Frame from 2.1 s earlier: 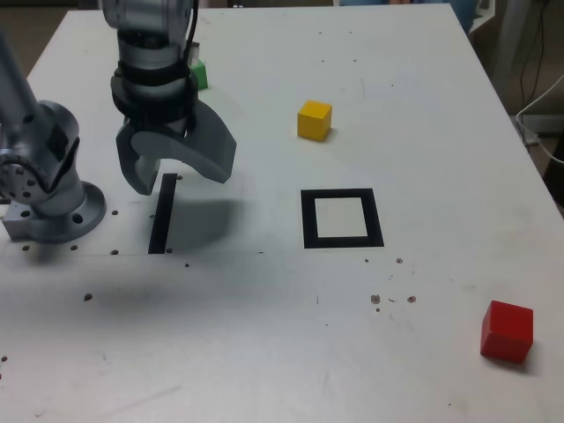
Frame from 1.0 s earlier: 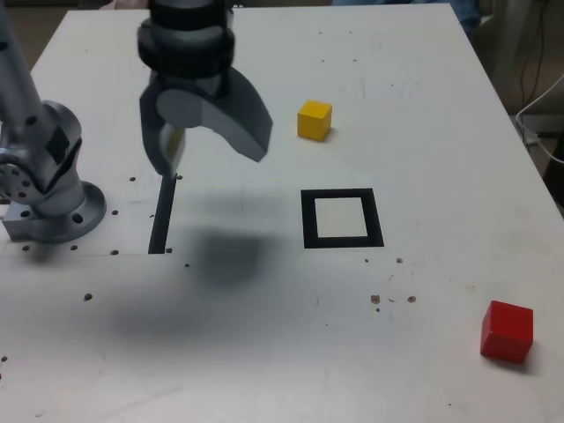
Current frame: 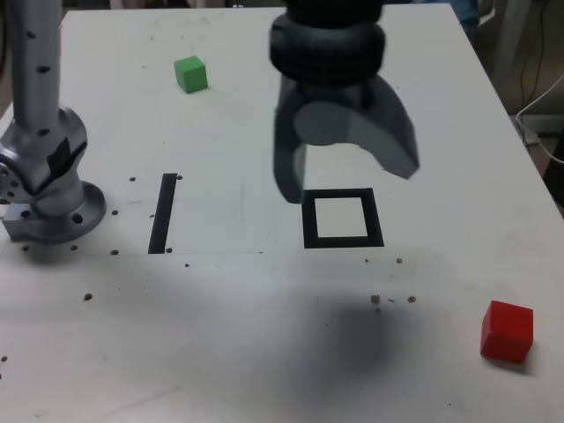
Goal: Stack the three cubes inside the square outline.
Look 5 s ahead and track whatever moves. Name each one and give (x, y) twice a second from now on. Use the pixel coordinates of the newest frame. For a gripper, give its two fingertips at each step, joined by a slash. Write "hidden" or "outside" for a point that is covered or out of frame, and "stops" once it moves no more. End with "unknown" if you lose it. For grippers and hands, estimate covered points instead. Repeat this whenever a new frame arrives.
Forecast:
red cube: (507, 332) (507, 332) (507, 332) (507, 332) (507, 332) (507, 332) (506, 332) (501, 330) (488, 317) (453, 260) (388, 178)
gripper: (402, 196)/(301, 186) (511, 248)/(396, 239) (559, 297)/(442, 284) outside/(463, 308) (557, 334)/(460, 313) (552, 339)/(470, 320) (559, 353)/(480, 333) (516, 342)/(476, 331) (498, 331)/(480, 327) (467, 265)/(449, 262) (384, 173)/(369, 172)

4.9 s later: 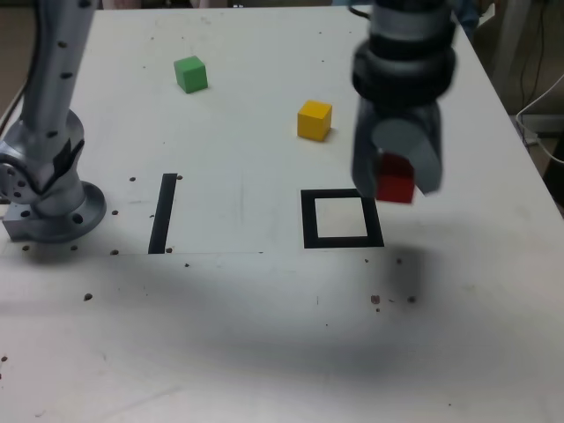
red cube: (396, 178) (356, 180) (337, 192) (335, 203) stops
gripper: (401, 185)/(385, 183) (346, 180)/(332, 180) (339, 202)/(325, 201) (373, 212)/(323, 209) (394, 207)/(318, 203) (362, 155)/(286, 146) (336, 114)/(268, 99) (334, 126)/(277, 108) (316, 130)/(289, 121) (306, 129)/(296, 126) (307, 130)/(301, 129)

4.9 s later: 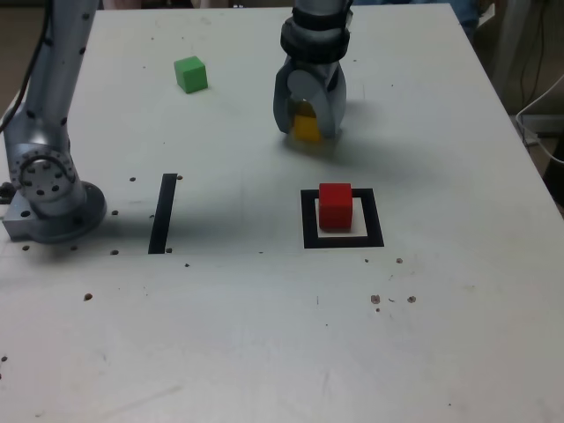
yellow cube: (309, 122) (323, 101) (325, 129) (327, 157) (328, 171) (329, 179) stops
gripper: (307, 131)/(301, 129) (321, 111)/(316, 109) (315, 133)/(310, 132) (320, 173)/(315, 173) (324, 193)/(318, 192) (329, 193)/(317, 192) (355, 197)/(321, 195) (388, 194)/(309, 187) (371, 148)/(291, 146) (333, 89)/(262, 94) (280, 51)/(221, 61)

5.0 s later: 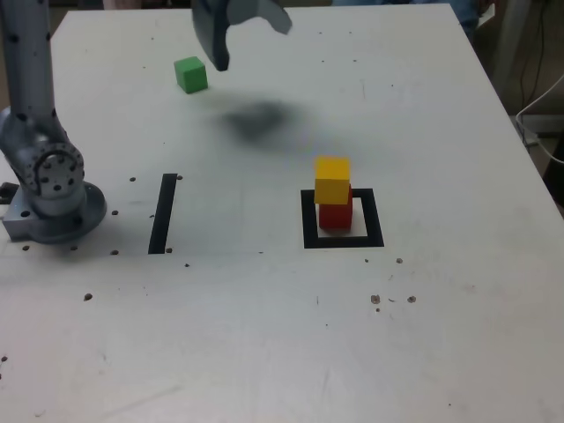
green cube: (190, 74) (190, 74) (190, 74) (191, 74) (192, 75) (198, 72) (213, 65) (229, 58) (267, 49) (293, 66) (319, 99)
gripper: (280, 51)/(221, 61) (233, 25)/(186, 40) (212, 49)/(165, 57) (203, 69)/(165, 72) (204, 80)/(173, 81) (207, 76)/(181, 77) (207, 79)/(190, 80) (220, 68)/(210, 69) (271, 60)/(259, 59) (296, 73)/(283, 71) (321, 106)/(307, 104)

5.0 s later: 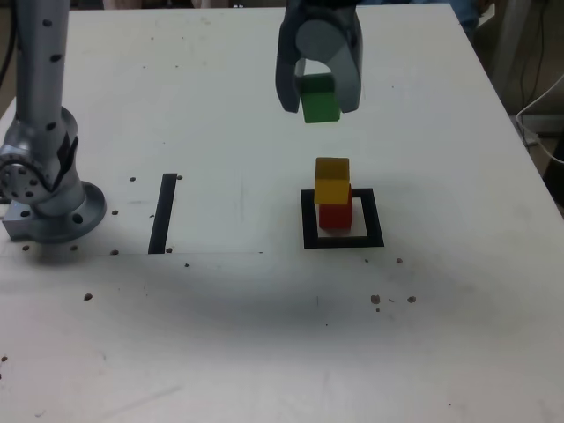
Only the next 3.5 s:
green cube: (319, 99) (320, 123) (322, 139) (325, 149) (329, 154) stops
gripper: (321, 106)/(307, 104) (321, 131)/(307, 128) (322, 152)/(307, 148) (336, 162)/(311, 155) (386, 173)/(306, 150) (379, 151)/(295, 131) (299, 125)/(216, 106) (237, 169)/(158, 147)

